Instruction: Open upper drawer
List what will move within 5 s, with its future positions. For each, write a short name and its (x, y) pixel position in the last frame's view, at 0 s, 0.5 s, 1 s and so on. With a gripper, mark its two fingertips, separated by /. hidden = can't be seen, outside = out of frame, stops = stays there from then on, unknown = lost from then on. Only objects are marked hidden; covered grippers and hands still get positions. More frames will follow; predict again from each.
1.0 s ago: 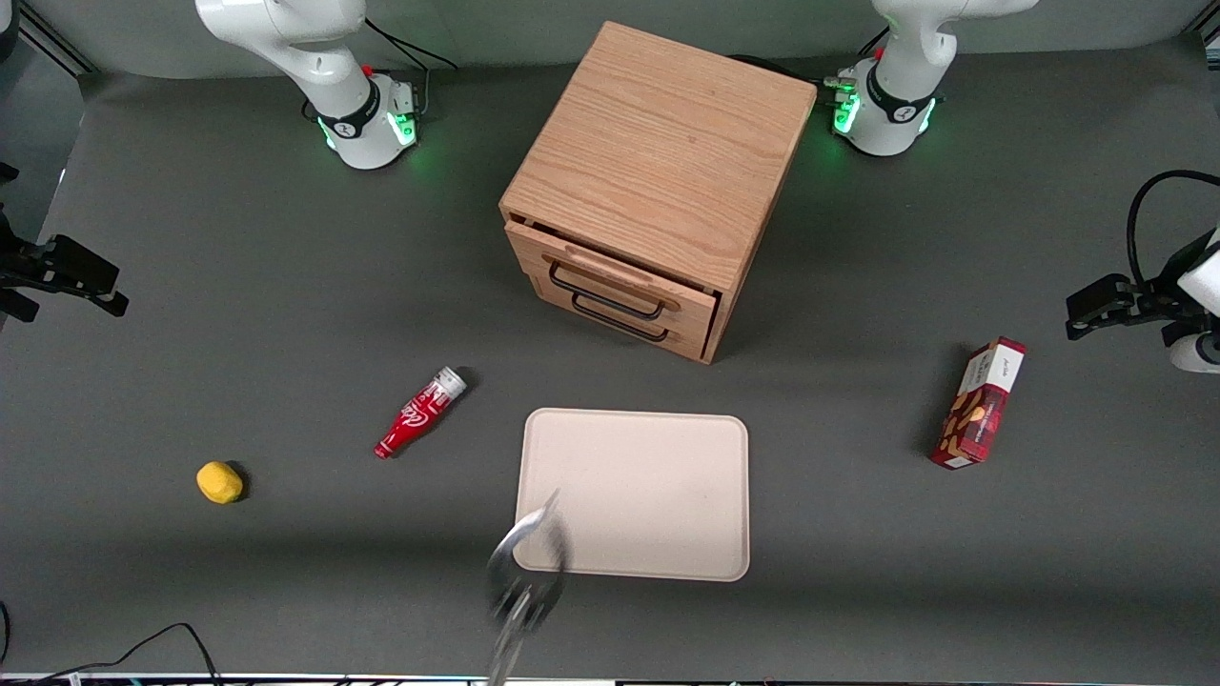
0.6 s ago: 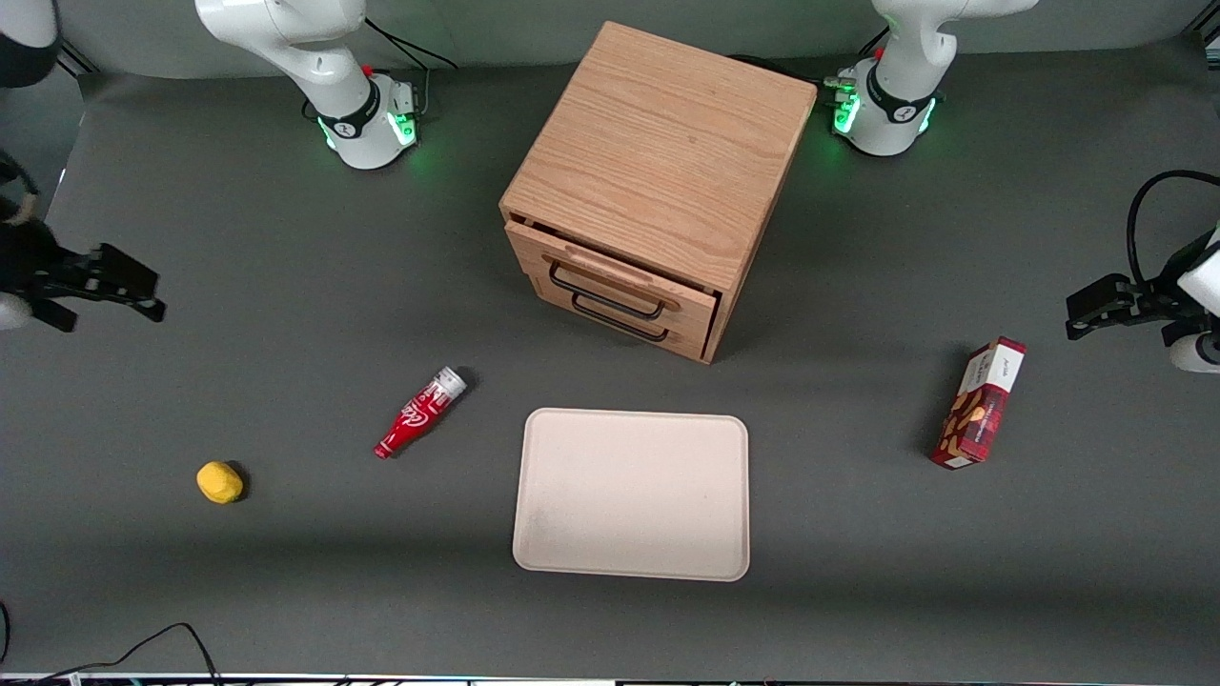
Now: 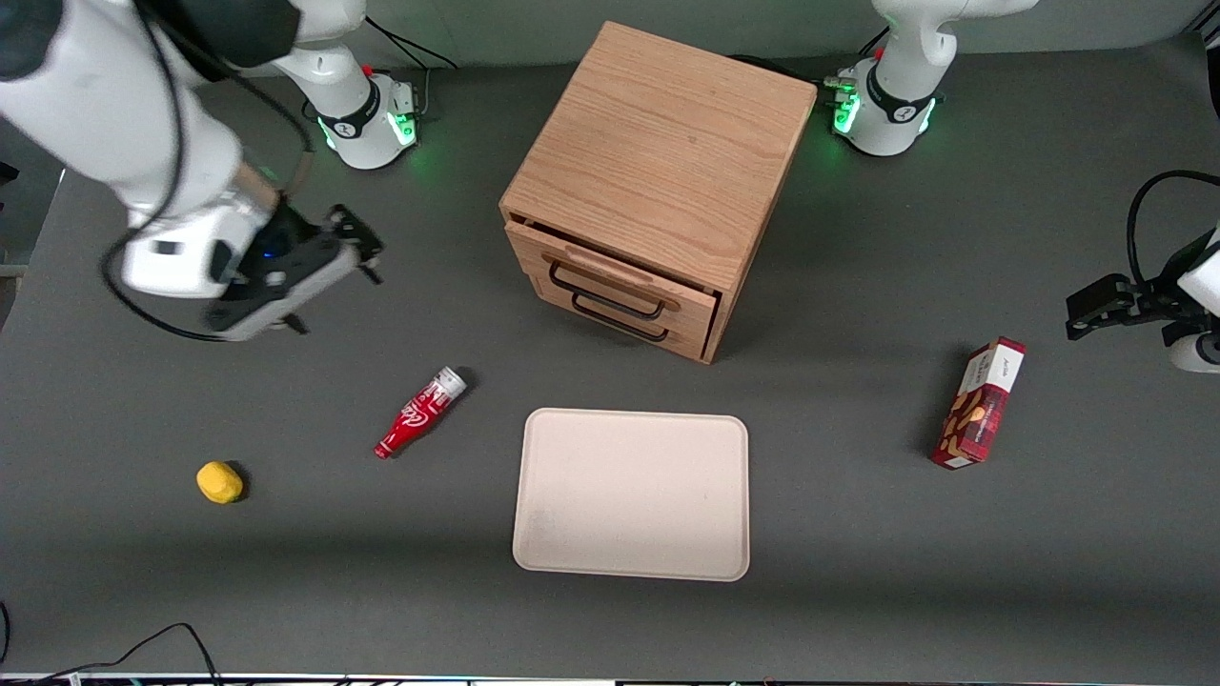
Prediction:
wooden upper drawer with black handle: (644, 204) (644, 204) (644, 204) (644, 204) (639, 215) (626, 243) (602, 297) (583, 333) (589, 326) stops
gripper: (306, 327)/(374, 281) (485, 341)/(526, 282) (536, 360)/(569, 304) (569, 339)/(603, 286) (579, 354)/(612, 303) (551, 392)/(586, 341) (516, 460)/(554, 408) (496, 488)/(537, 435) (499, 485)/(543, 434) (509, 455)/(558, 416) (504, 421)/(556, 386)

